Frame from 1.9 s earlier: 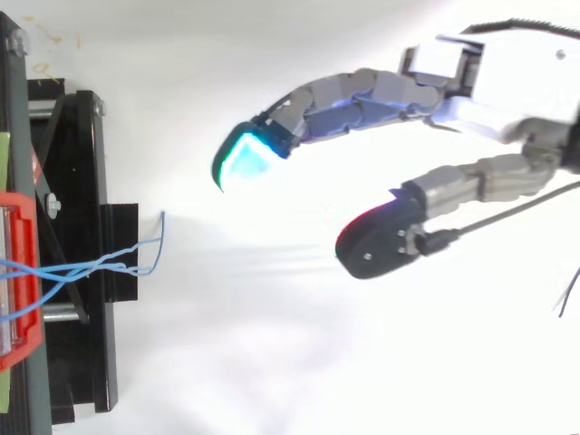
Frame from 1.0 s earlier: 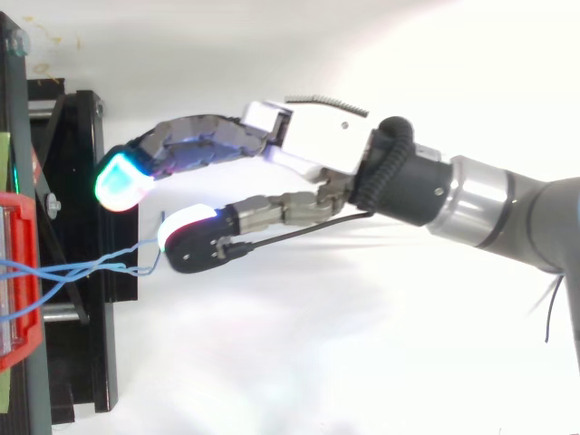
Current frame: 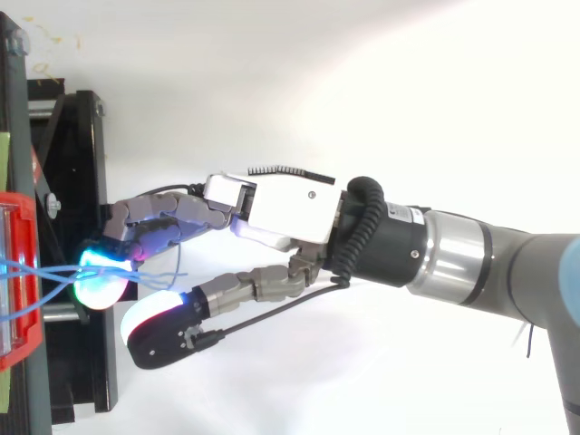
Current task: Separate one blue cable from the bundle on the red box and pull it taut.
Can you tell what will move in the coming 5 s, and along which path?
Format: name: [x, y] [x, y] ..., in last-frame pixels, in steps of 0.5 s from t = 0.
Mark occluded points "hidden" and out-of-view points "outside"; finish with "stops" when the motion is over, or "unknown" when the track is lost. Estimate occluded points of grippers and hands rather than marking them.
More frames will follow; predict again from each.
blue cable: [94, 269] [122, 266] [139, 268] [136, 232] [137, 235] [142, 251] [153, 258] [159, 266] [167, 282] stops
twisted pair of blue cables: [100, 274] [115, 272] [140, 273] [131, 240] [130, 243] [133, 259] [139, 266] [145, 273] [143, 291] [153, 293] [150, 300]
robot's hand: [147, 300] [172, 301] [183, 302] [163, 263] [169, 256] [161, 285] [165, 289] [208, 287] [214, 307] [218, 310] [218, 312]

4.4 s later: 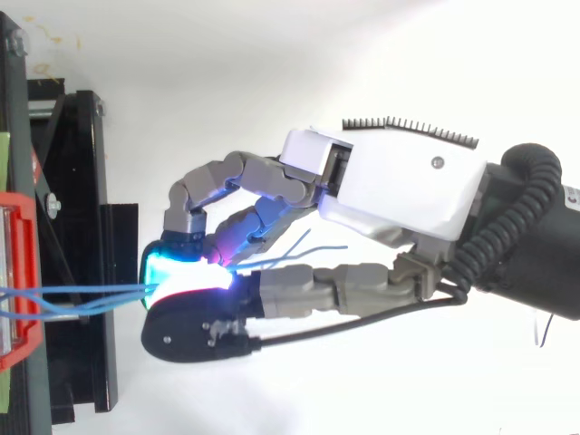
blue cable: [173, 281] [171, 281] [169, 281] [167, 281] [169, 281] [167, 278] [165, 275] [163, 274] [162, 269] [163, 267] [162, 256]
twisted pair of blue cables: [154, 292] [151, 298] [148, 305] [146, 310] [146, 308] [145, 304] [145, 300] [138, 302] [130, 310] [115, 318] [90, 321]
robot's hand: [216, 310] [220, 312] [219, 313] [223, 314] [216, 310] [221, 309] [220, 298] [224, 298] [219, 300] [225, 299] [222, 275]

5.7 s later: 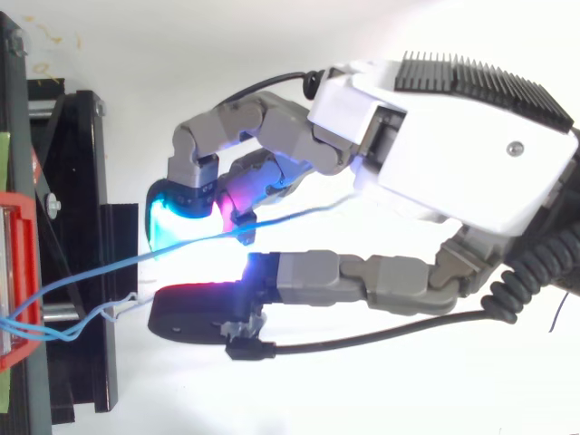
blue cable: [176, 246] [185, 253] [176, 261] [181, 274] [178, 285] [180, 299] [177, 308] stops
twisted pair of blue cables: [88, 319] [88, 317] [88, 318] [88, 318] [90, 311] stops
robot's hand: [230, 266] [226, 271] [232, 276] [229, 293] [238, 312] [246, 324] [241, 333] stops

